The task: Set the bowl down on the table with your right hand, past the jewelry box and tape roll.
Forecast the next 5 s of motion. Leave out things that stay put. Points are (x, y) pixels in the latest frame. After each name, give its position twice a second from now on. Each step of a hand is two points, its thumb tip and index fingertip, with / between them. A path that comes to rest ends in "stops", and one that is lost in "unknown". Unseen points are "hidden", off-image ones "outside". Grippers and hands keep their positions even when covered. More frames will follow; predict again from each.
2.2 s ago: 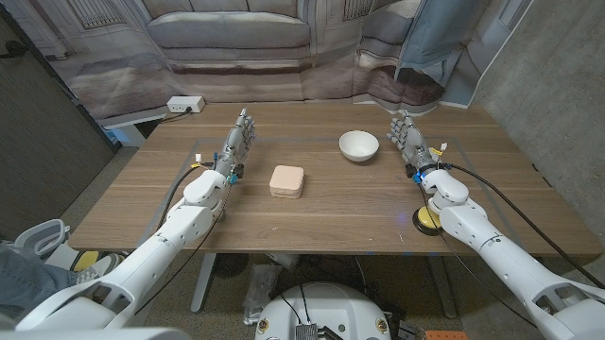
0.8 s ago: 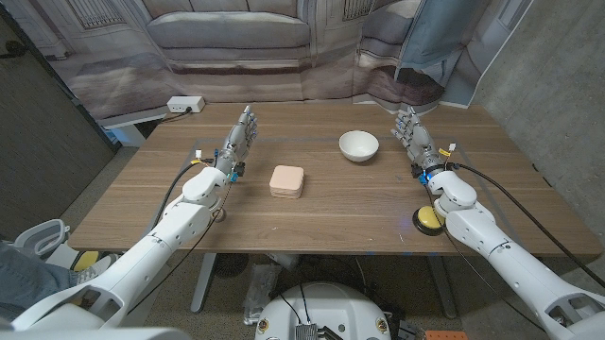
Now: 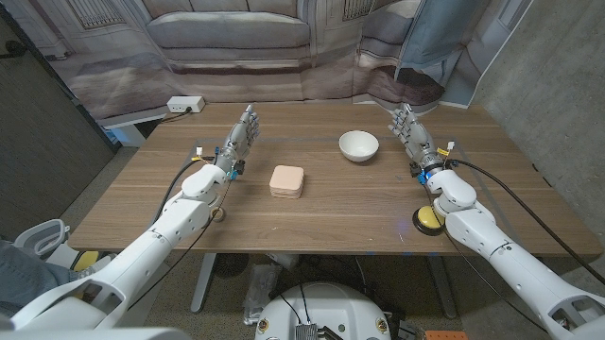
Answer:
right robot hand: (406, 105)/(396, 110) (402, 102)/(393, 107) (397, 101)/(389, 106) (392, 101)/(385, 104) (386, 102)/(381, 102) (381, 103)/(379, 100) (376, 104)/(376, 99) (370, 107)/(372, 97) (364, 108)/(368, 97) (360, 110)/(365, 98) (357, 114)/(363, 99)

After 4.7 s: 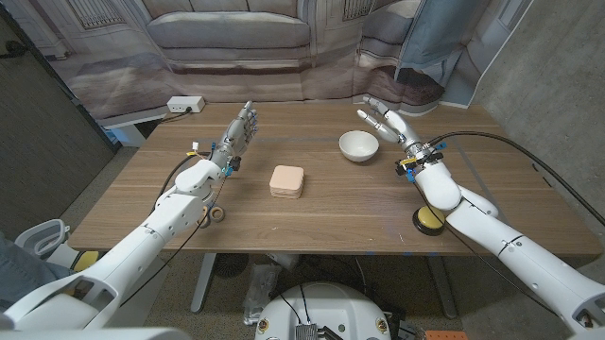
right robot hand: (358, 111)/(364, 98) (356, 116)/(362, 100) (353, 119)/(359, 102) (350, 123)/(357, 104) (348, 126)/(356, 105) (346, 129)/(354, 108) (344, 133)/(353, 110) (344, 138)/(351, 112) (345, 142)/(350, 113) (346, 146)/(349, 114) (347, 152)/(348, 116)

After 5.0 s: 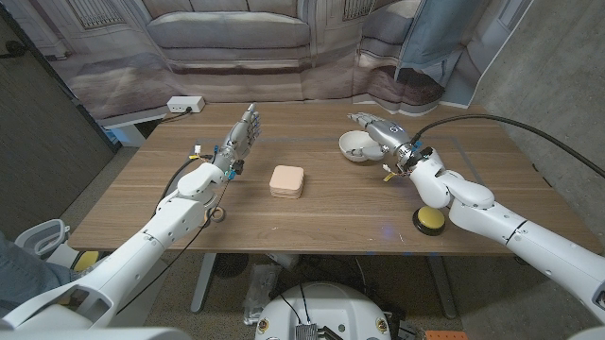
left robot hand: (253, 105)/(257, 112) (252, 104)/(256, 111) (256, 99)/(260, 108) (262, 98)/(266, 108) (270, 98)/(271, 109) (270, 100)/(271, 111) (266, 101)/(267, 112) (261, 101)/(263, 112) (258, 102)/(261, 113) (255, 103)/(258, 113) (252, 105)/(255, 114)
right robot hand: (347, 152)/(348, 116) (349, 156)/(349, 120) (350, 160)/(350, 126) (350, 164)/(348, 132) (345, 163)/(342, 131) (348, 160)/(349, 130) (351, 161)/(352, 132) (354, 163)/(354, 136) (357, 165)/(356, 140) (357, 167)/(355, 142) (356, 167)/(353, 144)

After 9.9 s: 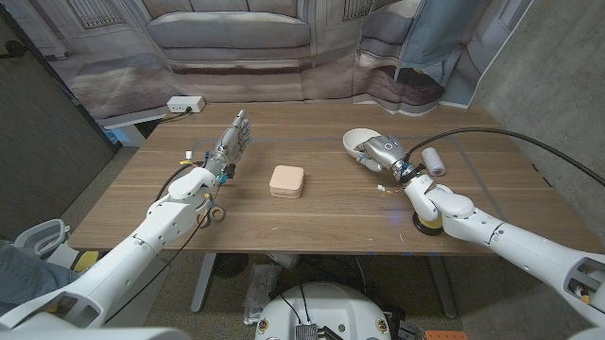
white bowl: (363, 144) (364, 142) (364, 139) (365, 138) (366, 139) (367, 140) (370, 143) (373, 145) (375, 149) (377, 153) (378, 157)
right robot hand: (357, 159)/(354, 149) (358, 157)/(356, 147) (358, 156)/(357, 145) (359, 156)/(358, 144) (360, 157)/(359, 145) (362, 159)/(361, 147) (365, 163)/(363, 150) (367, 166)/(365, 154) (369, 170)/(367, 158) (371, 174)/(369, 162) (373, 179)/(371, 166)

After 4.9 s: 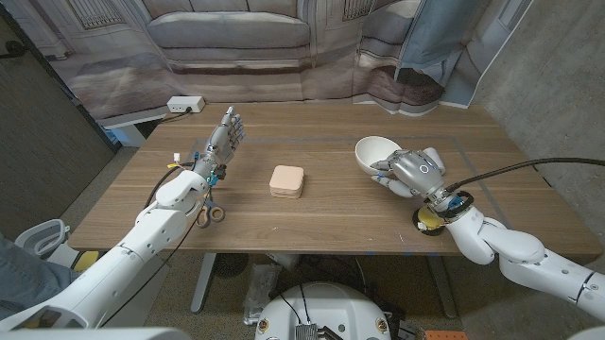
white bowl: (378, 156) (379, 161) (379, 166) (382, 172) (382, 177) (381, 182) (379, 188) (377, 193) (376, 195) stops
right robot hand: (372, 178)/(371, 165) (373, 183)/(371, 171) (374, 188)/(372, 176) (375, 194)/(374, 182) (376, 200)/(374, 188) (375, 206)/(373, 194) (373, 212)/(370, 199) (371, 216)/(368, 205) (371, 219)/(368, 208) stops

